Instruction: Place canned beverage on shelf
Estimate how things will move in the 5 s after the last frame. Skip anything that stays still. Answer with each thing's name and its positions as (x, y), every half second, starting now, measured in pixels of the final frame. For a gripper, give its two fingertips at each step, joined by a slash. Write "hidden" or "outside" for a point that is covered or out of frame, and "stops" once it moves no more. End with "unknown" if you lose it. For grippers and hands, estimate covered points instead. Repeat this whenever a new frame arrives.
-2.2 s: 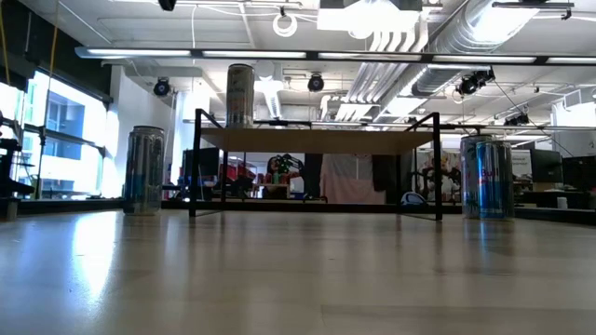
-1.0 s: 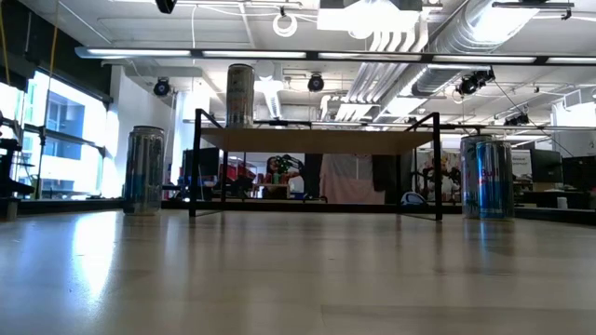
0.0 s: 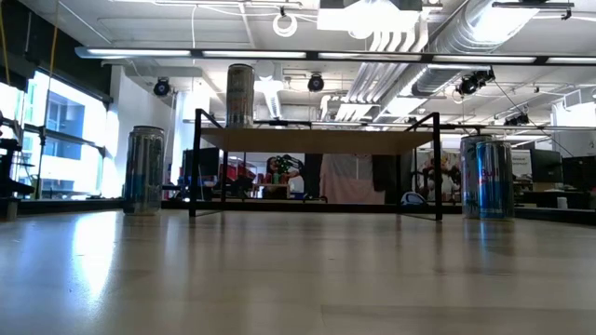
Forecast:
slim silver and yellow beverage can: hidden hidden hidden (312, 62) (319, 69) (319, 79) (321, 89) (322, 91) (322, 90) (321, 88) (317, 86)
robot's left gripper: outside outside outside outside outside (298, 68)/(299, 68) (302, 82)/(304, 82) (305, 87)/(306, 87) (305, 88)/(307, 87) (303, 92)/(305, 91) (294, 79)/(296, 79)
robot's right gripper: outside outside outside/(322, 3) (322, 43)/(338, 57) (328, 44)/(342, 58) (324, 62)/(340, 74) (324, 63)/(340, 76) (323, 63)/(340, 76) (319, 62)/(337, 75) (316, 61)/(334, 74) (312, 59)/(329, 72)

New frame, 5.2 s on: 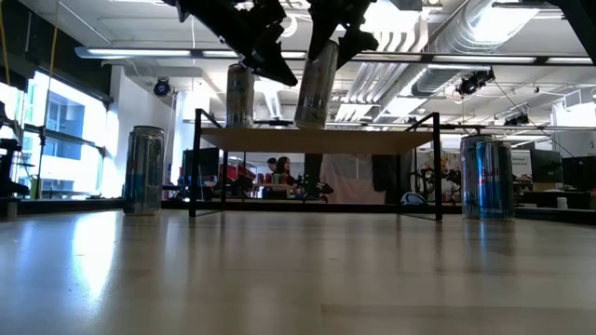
robot's left gripper: (294, 84)/(295, 84) (290, 86)/(291, 86) (271, 56)/(273, 55) (254, 7)/(256, 5) outside outside outside outside outside outside outside
robot's right gripper: (312, 59)/(330, 72) (308, 58)/(328, 72) (314, 58)/(330, 73) (335, 48)/(347, 62) (380, 22)/(389, 38) (377, 6)/(383, 38) (358, 49)/(360, 56) (351, 72)/(351, 72) (338, 82)/(338, 82) (337, 78)/(337, 78) (336, 75)/(336, 75)

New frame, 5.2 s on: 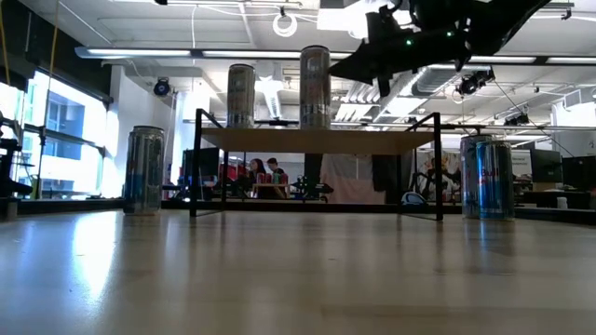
slim silver and yellow beverage can: (315, 89) (299, 91) (290, 92) (289, 92) (284, 92) (279, 92) (275, 92) (274, 92) (269, 92) (259, 92) (252, 92)
robot's right gripper: (329, 73)/(329, 73) (313, 87)/(313, 87) (305, 93)/(305, 93) (307, 92)/(307, 92) (299, 95)/(299, 95) (293, 92)/(293, 92) (293, 92)/(293, 92) (291, 88)/(291, 88) (292, 88)/(292, 88) (275, 96)/(275, 96) (268, 93)/(268, 93)

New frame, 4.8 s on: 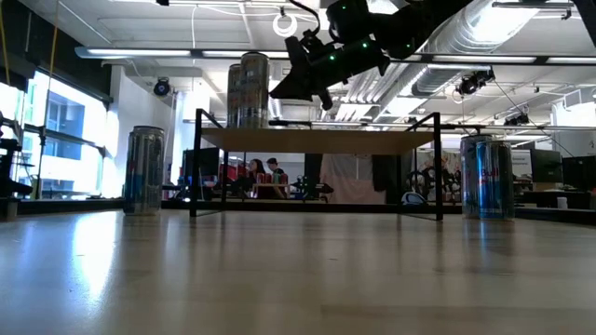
slim silver and yellow beverage can: (253, 92) (250, 92) (247, 92) (245, 92) (245, 92) (245, 92) (245, 92) (245, 92) (243, 92) (232, 92) (232, 92)
robot's right gripper: (270, 94)/(270, 94) (266, 91)/(266, 91) (264, 94)/(264, 94) (262, 88)/(262, 88) (263, 90)/(263, 90) (304, 75)/(304, 75) (267, 76)/(267, 76) (258, 94)/(258, 94) (259, 100)/(259, 100) (246, 101)/(246, 101) (248, 102)/(248, 102)

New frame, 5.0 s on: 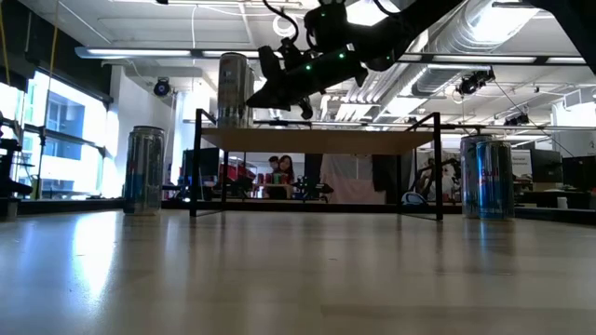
robot's left gripper: outside outside outside outside outside outside outside (160, 28)/(158, 3) (140, 90)/(158, 82) (121, 110)/(143, 109) (119, 114)/(158, 113)
robot's right gripper: (248, 103)/(248, 103) (257, 83)/(257, 83) (300, 11)/(300, 11) outside outside outside outside outside outside outside outside

